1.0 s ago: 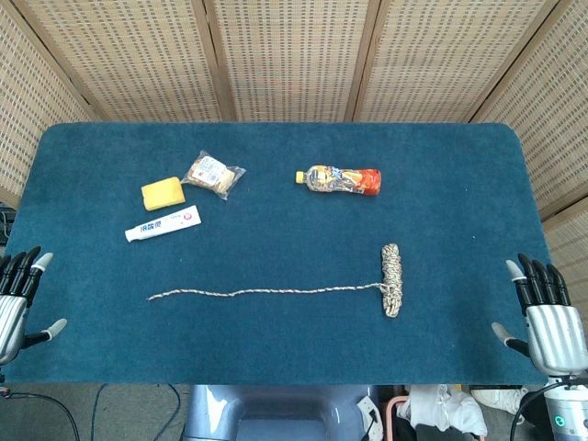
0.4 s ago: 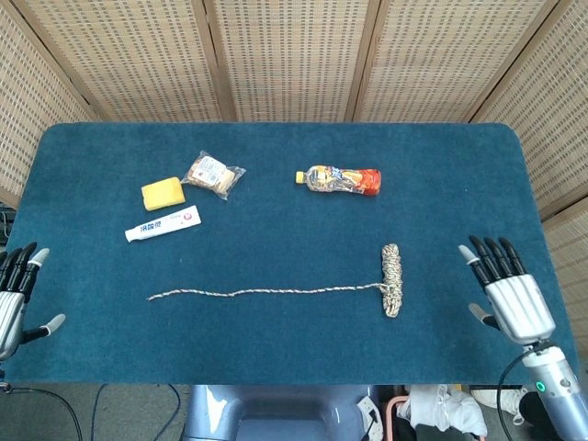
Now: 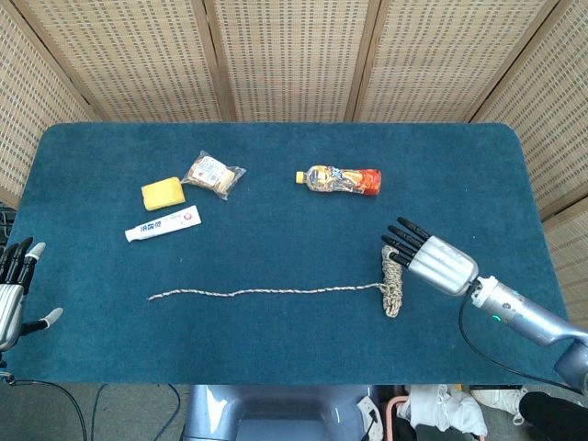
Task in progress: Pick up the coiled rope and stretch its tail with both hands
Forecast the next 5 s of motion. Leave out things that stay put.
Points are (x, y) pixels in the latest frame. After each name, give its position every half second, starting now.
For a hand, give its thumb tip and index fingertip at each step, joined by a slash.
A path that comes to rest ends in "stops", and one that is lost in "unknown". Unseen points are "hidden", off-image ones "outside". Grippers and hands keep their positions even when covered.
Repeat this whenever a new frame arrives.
coiled rope with tail: (349, 287) (349, 287) (354, 284) (356, 283) (352, 283) (337, 277) (332, 282) stops
left robot hand: (62, 310)/(44, 243) (62, 305)/(46, 239) (62, 304)/(46, 239) (64, 305)/(49, 240) (65, 305)/(51, 241) (91, 299)/(87, 234) (157, 286)/(161, 266) (180, 292)/(184, 275) (190, 292)/(194, 283) (190, 290)/(192, 283) (186, 285)/(187, 279)
right robot hand: (397, 268)/(386, 253) (379, 281)/(359, 274) (386, 280)/(367, 273) (399, 279)/(388, 270) (393, 280)/(382, 271) (382, 271)/(365, 258) (372, 279)/(353, 267) stops

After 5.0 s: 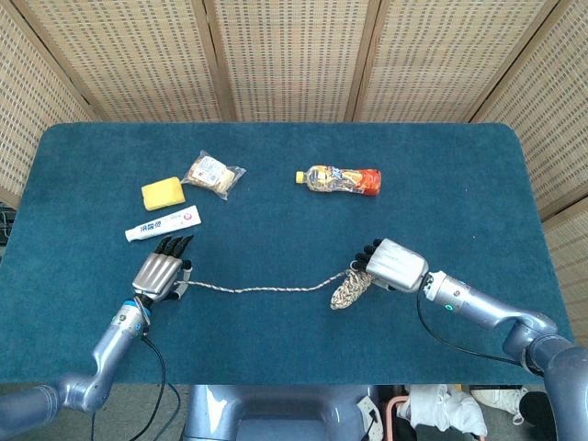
coiled rope with tail: (332, 281) (301, 250) (299, 209) (282, 219) (272, 230) (265, 242) (269, 238) (294, 197) (309, 181) (303, 190) (308, 194)
left robot hand: (186, 285)/(187, 279) (150, 255)/(152, 250) (149, 264)/(153, 259) (194, 258)/(197, 253) (235, 236)/(234, 229) (258, 186)/(255, 179) (236, 147)/(233, 141) (198, 173)/(197, 168) (167, 212)/(166, 207) (155, 219)/(151, 200) (123, 234)/(106, 164)
right robot hand: (371, 280)/(353, 267) (339, 254)/(325, 232) (333, 216)/(326, 191) (311, 226)/(303, 202) (298, 240)/(288, 217) (286, 256)/(274, 231) (286, 255)/(276, 229) (310, 217)/(307, 186) (330, 201)/(327, 172) (323, 209)/(318, 177) (323, 209)/(318, 176)

